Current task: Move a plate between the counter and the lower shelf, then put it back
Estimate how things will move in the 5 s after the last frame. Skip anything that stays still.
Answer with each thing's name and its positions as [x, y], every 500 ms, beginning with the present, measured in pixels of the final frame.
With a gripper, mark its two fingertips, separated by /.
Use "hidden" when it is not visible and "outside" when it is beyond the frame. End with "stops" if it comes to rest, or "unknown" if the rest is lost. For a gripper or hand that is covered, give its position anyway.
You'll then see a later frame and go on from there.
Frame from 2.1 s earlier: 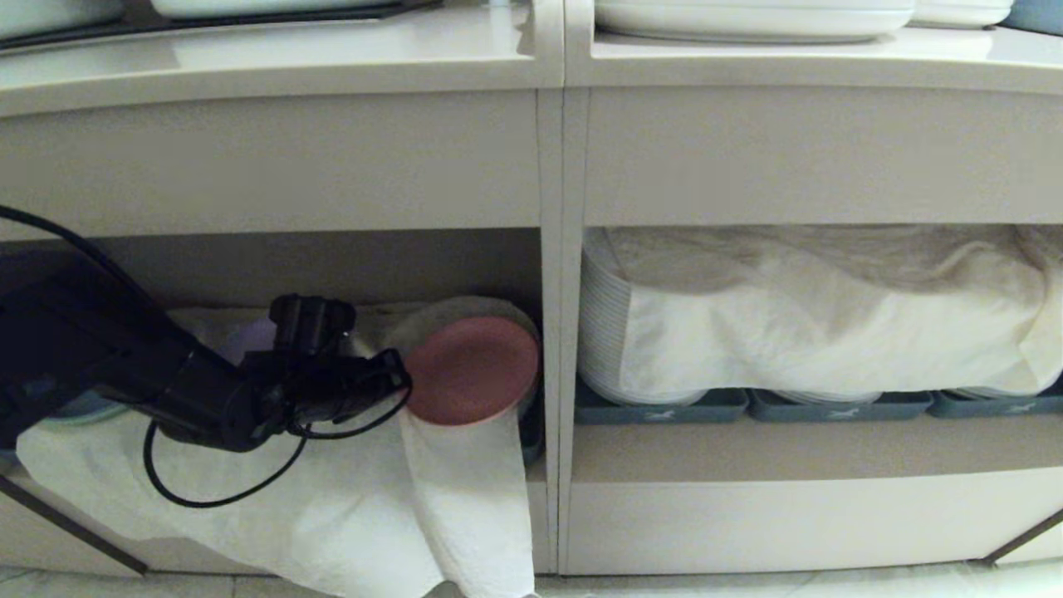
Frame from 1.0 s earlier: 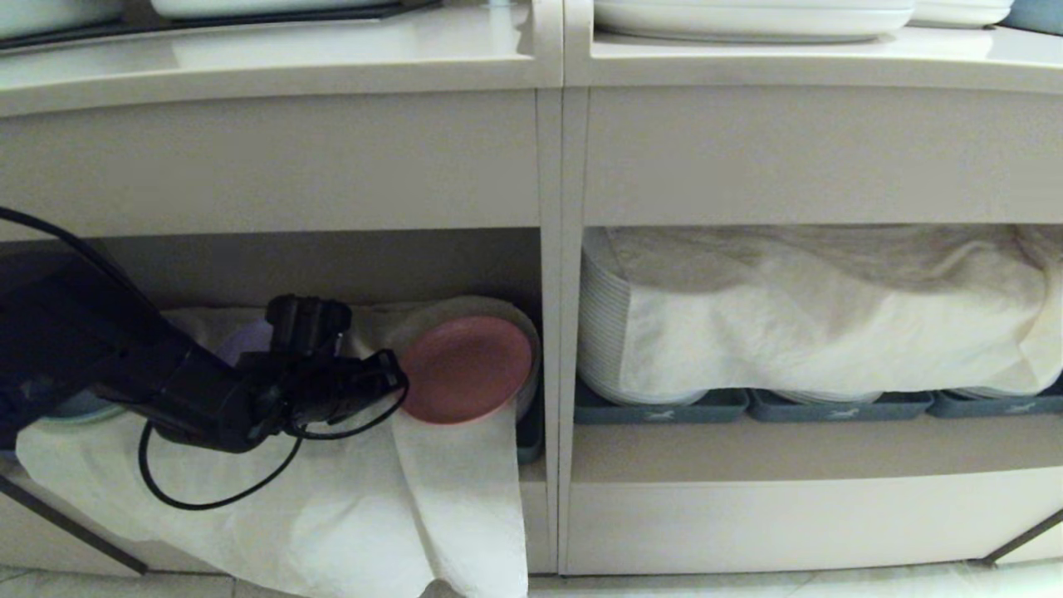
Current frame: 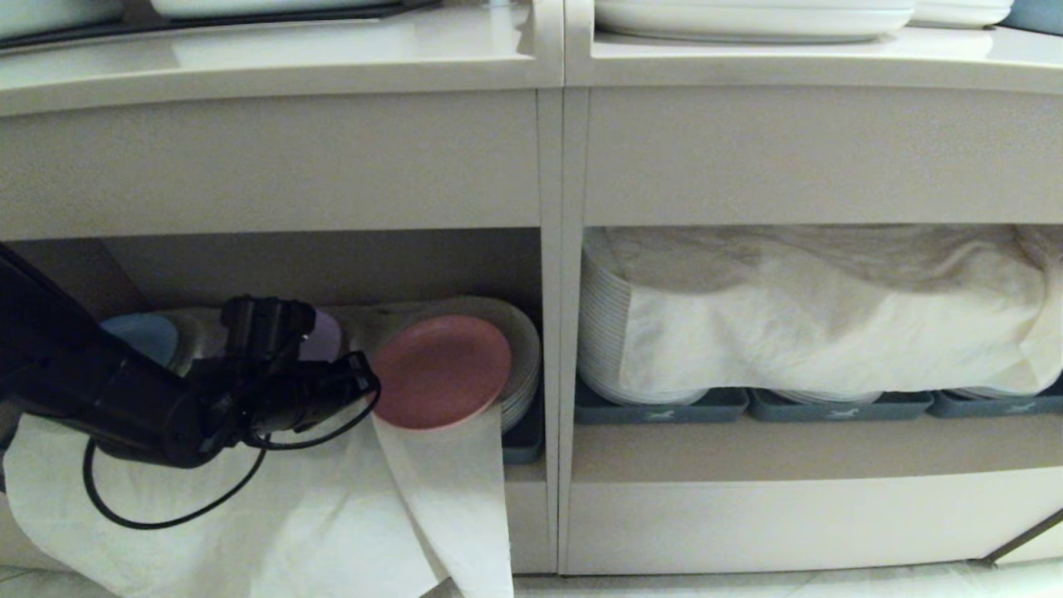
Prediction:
pink plate: [440, 372] [435, 378] [429, 376] [423, 372] [422, 366] [427, 357] [434, 354] [444, 356] [457, 360] stops
robot's left gripper: [371, 385]/[374, 383] [361, 390]/[364, 388] [349, 394]/[352, 392] [342, 389]/[345, 386] [347, 380]/[350, 378] [354, 377]/[357, 375] [365, 368]/[368, 366] [379, 369]/[382, 367] [392, 374]/[394, 372] [392, 379]/[404, 371] [379, 388]/[416, 363]

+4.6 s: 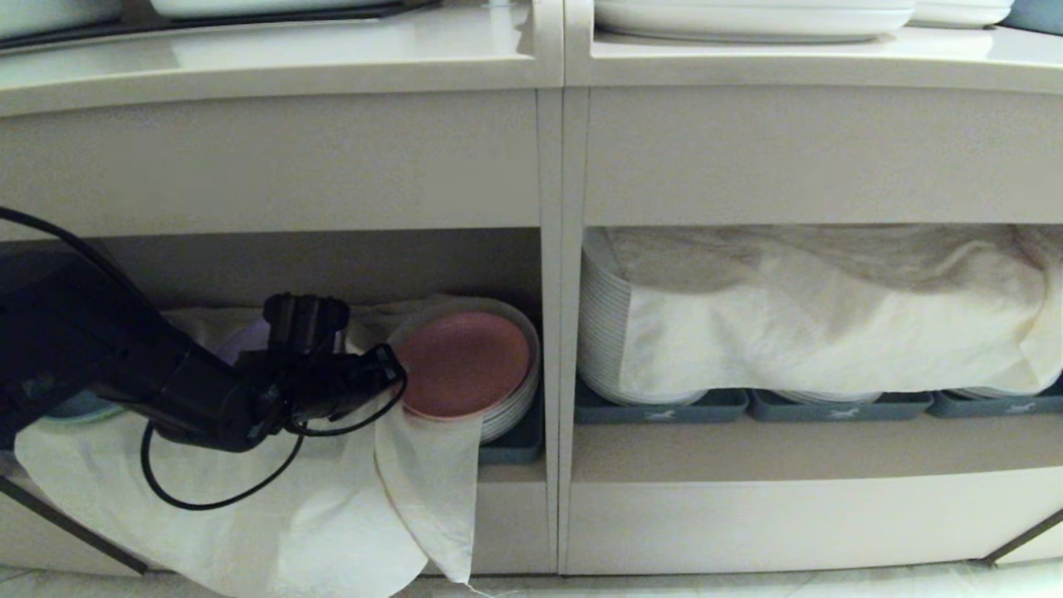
robot's left gripper: [389, 383]/[408, 370] [376, 389]/[416, 362] [357, 391]/[407, 357] [350, 392]/[404, 356] [338, 408]/[396, 368] [329, 423]/[390, 382] [345, 411]/[374, 392] [355, 416]/[357, 415] [351, 433]/[353, 432] [354, 425]/[356, 424] [368, 406]/[370, 405]

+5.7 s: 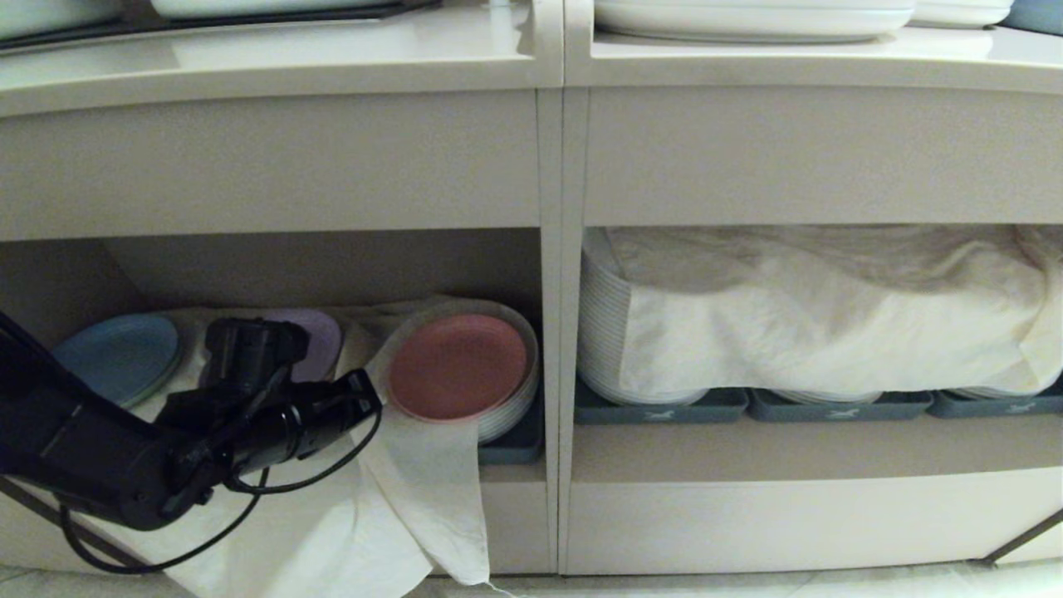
robot's left gripper: [382, 401]/[383, 400] [372, 403]/[402, 381] [378, 407]/[423, 372] [382, 402]/[431, 363] [390, 399]/[440, 360] [396, 401]/[448, 361] [402, 396]/[440, 368] [417, 381]/[418, 380] [412, 381]/[414, 380] [401, 386]/[403, 384] [398, 387]/[407, 380]

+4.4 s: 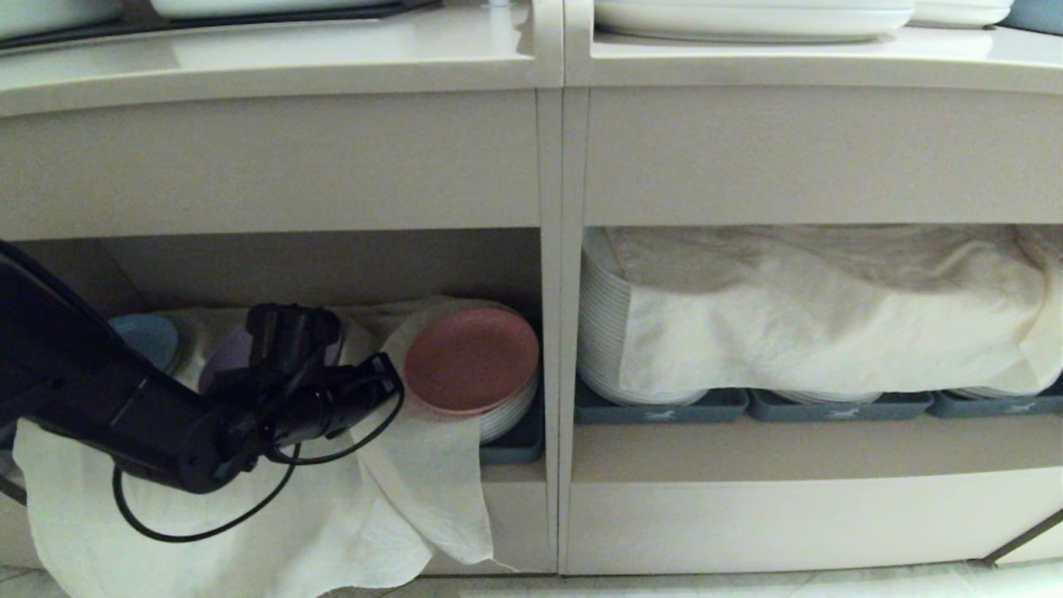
robot's left gripper: [401, 386]/[403, 385] [401, 384]/[403, 383] [387, 395]/[420, 371] [391, 393]/[436, 360] [401, 393]/[450, 358] [406, 393]/[457, 358] [415, 387]/[451, 362] [430, 374]/[433, 373] [428, 375]/[431, 373] [422, 385]/[425, 383] [412, 392]/[415, 390]

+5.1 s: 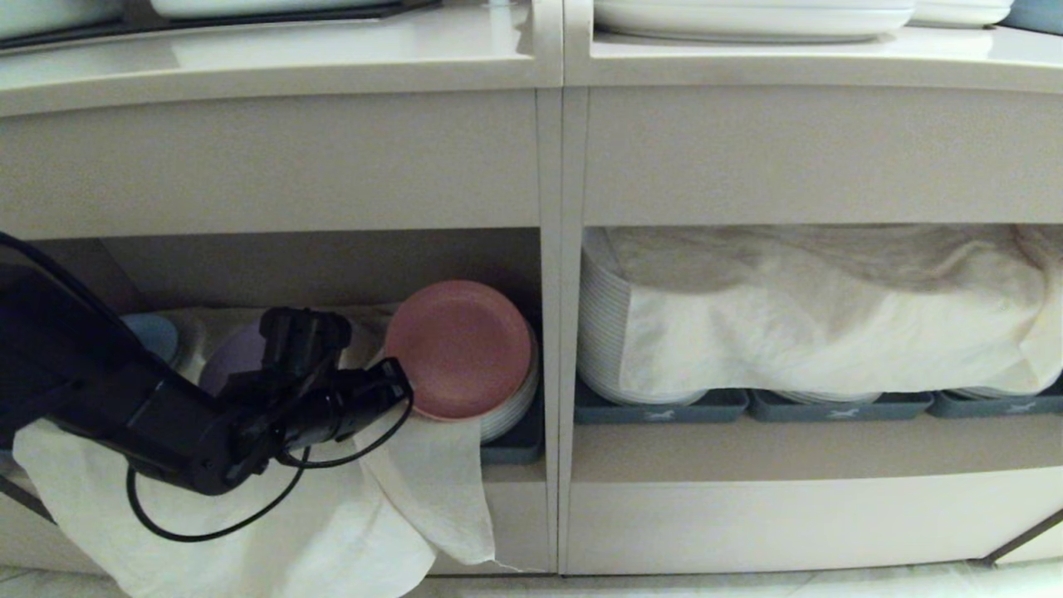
pink plate: [457, 350] [450, 353] [442, 353] [441, 351] [434, 352] [424, 359] [411, 371] [398, 383] [384, 397] [368, 431] [349, 490]
robot's left gripper: [411, 392]/[414, 390] [401, 395]/[404, 393] [392, 395]/[395, 393] [390, 393]/[393, 390] [387, 398]/[389, 395] [382, 400]/[384, 397] [369, 411]/[372, 407] [351, 442]/[353, 438] [333, 459]/[336, 455] [312, 495]/[315, 490] [278, 556]/[282, 552]

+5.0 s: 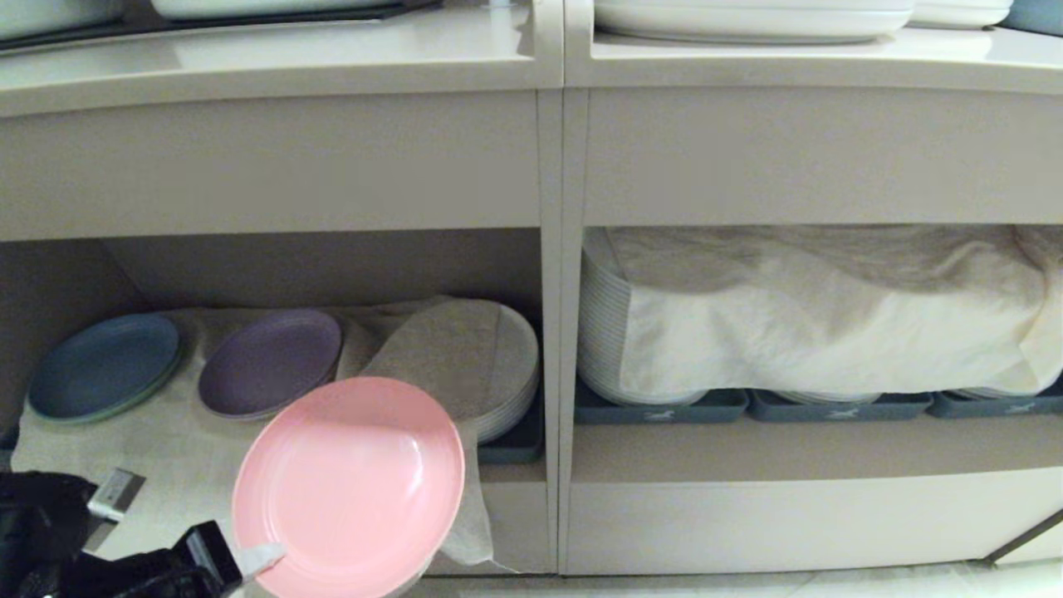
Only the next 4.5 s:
pink plate: [349, 490] [341, 527] [339, 563] [346, 588] [349, 595] [349, 594] [349, 586] [345, 576] stops
robot's left gripper: [278, 556]/[282, 552] [252, 585]/[257, 583] outside outside outside outside outside outside stops

